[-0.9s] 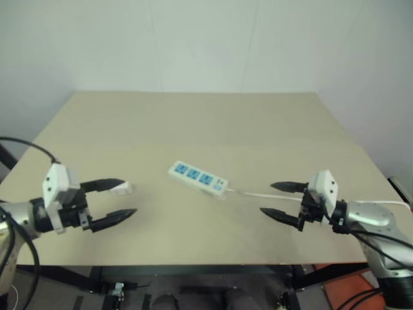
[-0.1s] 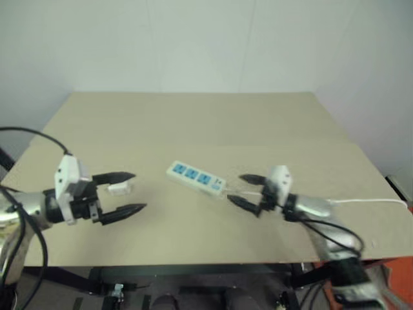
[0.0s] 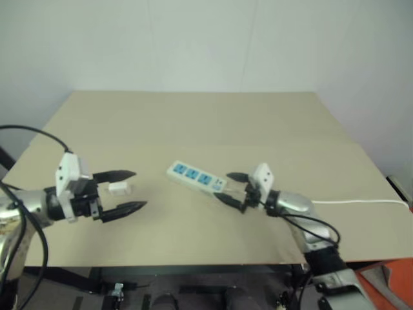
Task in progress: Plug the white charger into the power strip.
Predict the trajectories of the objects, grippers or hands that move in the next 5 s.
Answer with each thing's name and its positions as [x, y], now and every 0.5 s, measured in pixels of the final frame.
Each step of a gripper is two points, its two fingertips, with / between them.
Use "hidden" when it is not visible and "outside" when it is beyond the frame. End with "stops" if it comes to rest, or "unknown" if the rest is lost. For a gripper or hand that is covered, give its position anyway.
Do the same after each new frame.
white power strip with blue sockets: [197, 179] [194, 179] [190, 180] [186, 197] [185, 210] [185, 212] stops
white charger: [120, 188] [116, 190] [111, 191] [110, 192] [110, 192] [110, 192] [121, 183] [139, 167] [181, 116] [193, 173] [194, 200]
left gripper: [137, 174]/[148, 202] [134, 175]/[145, 204] [132, 176]/[142, 205] [125, 163]/[133, 193] [126, 157]/[123, 185] [119, 174]/[113, 195] [129, 172]/[124, 190] [147, 161]/[144, 174] [188, 105]/[192, 116] [201, 161]/[203, 172] [202, 190]/[202, 202]
right gripper: [226, 174]/[213, 193] [218, 176]/[206, 194] [211, 177]/[198, 194] [209, 190]/[200, 212] [208, 198]/[203, 223] stops

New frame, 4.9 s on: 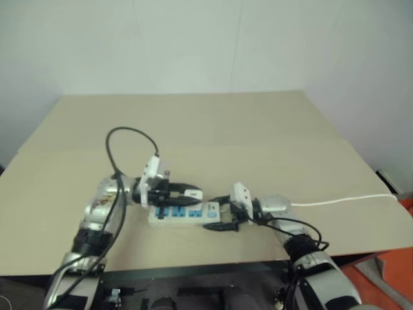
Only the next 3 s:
white charger: [194, 200] [195, 202] [196, 205] [196, 206] [195, 208] [194, 209] [200, 210]
left gripper: [201, 190]/[202, 201] [203, 193]/[203, 204] [205, 195]/[205, 206] [205, 191]/[205, 205] [203, 177]/[204, 198] [201, 164]/[203, 191] [160, 142]/[164, 169]
right gripper: [207, 201]/[202, 226] [207, 201]/[202, 226] [207, 201]/[203, 226] [208, 201]/[203, 226] [207, 201]/[202, 226] [207, 201]/[202, 226] [227, 197]/[226, 224]

